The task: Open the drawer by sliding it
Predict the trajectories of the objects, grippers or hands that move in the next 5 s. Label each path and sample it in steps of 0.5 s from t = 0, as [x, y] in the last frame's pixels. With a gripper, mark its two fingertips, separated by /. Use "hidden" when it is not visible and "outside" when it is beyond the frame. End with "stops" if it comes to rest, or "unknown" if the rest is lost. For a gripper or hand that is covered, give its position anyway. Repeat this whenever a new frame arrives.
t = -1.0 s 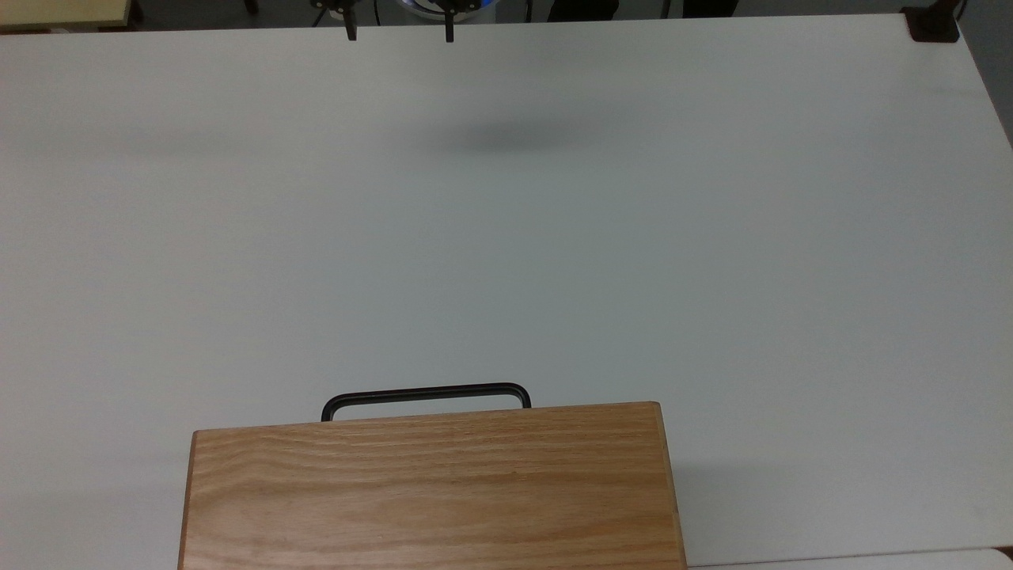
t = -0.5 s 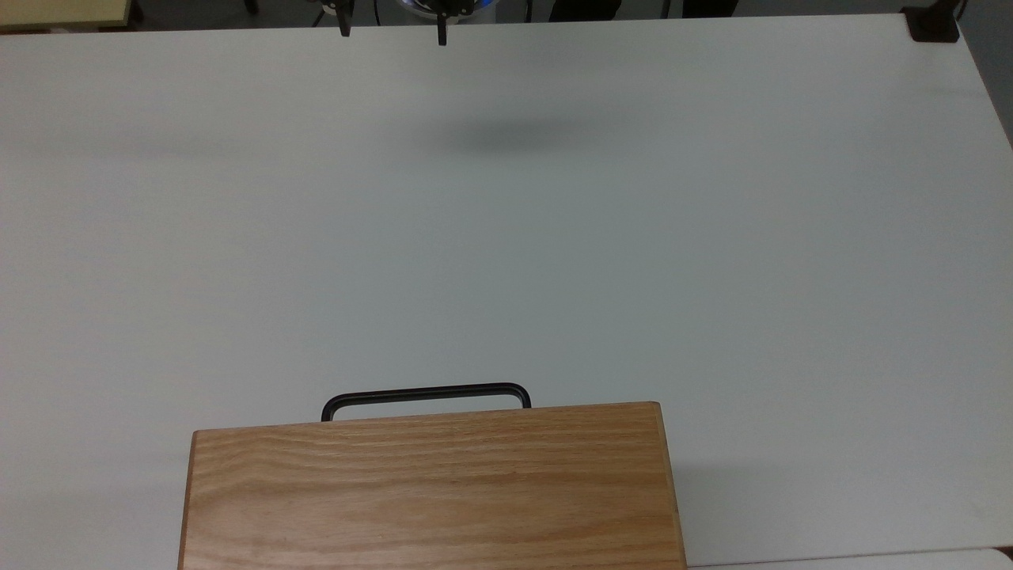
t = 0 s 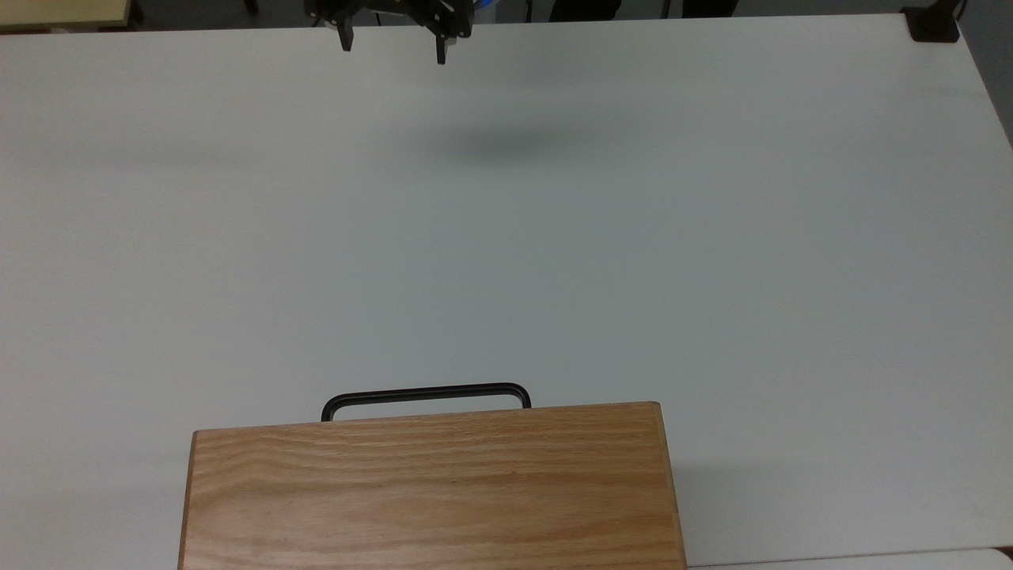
wooden drawer with black handle: [437, 557] [437, 557] [437, 557] [437, 557] [437, 557] [437, 557] [437, 557] [437, 556] [436, 528] [433, 455] [430, 370]
gripper: [354, 46]/[438, 58] [358, 89]/[432, 124] [373, 145]/[413, 198] [388, 232]/[398, 283] [400, 322]/[399, 360] [422, 357]/[411, 387] [423, 383]/[417, 401] [420, 391]/[418, 397] [422, 382]/[420, 388] [421, 303]/[420, 309] [421, 226]/[419, 230]

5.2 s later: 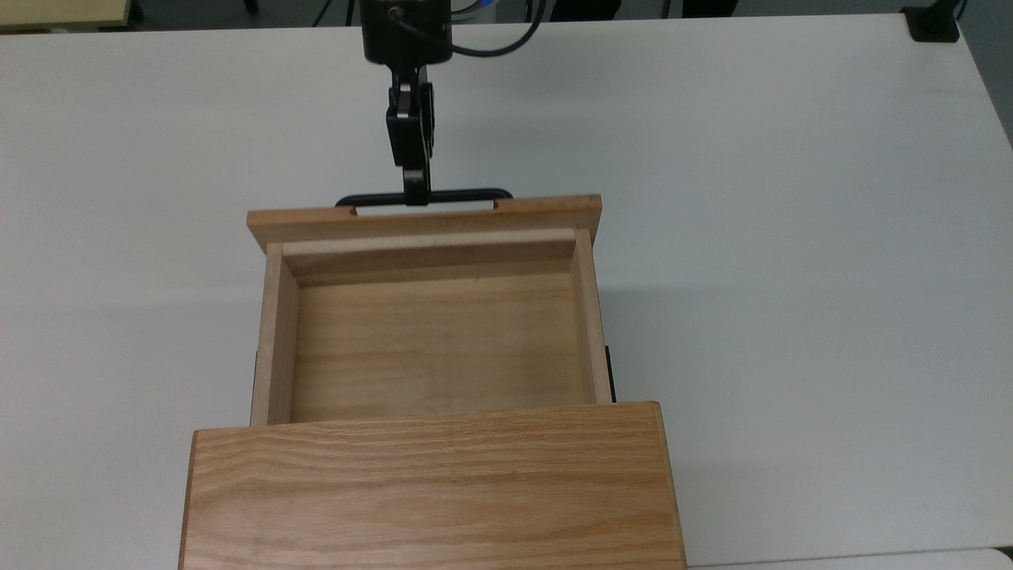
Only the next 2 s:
wooden drawer with black handle: [429, 337] [426, 297] stops
gripper: [420, 199]/[418, 203] [412, 164]/[406, 180] [390, 106]/[370, 146] [391, 29]/[417, 80] outside/[493, 14]

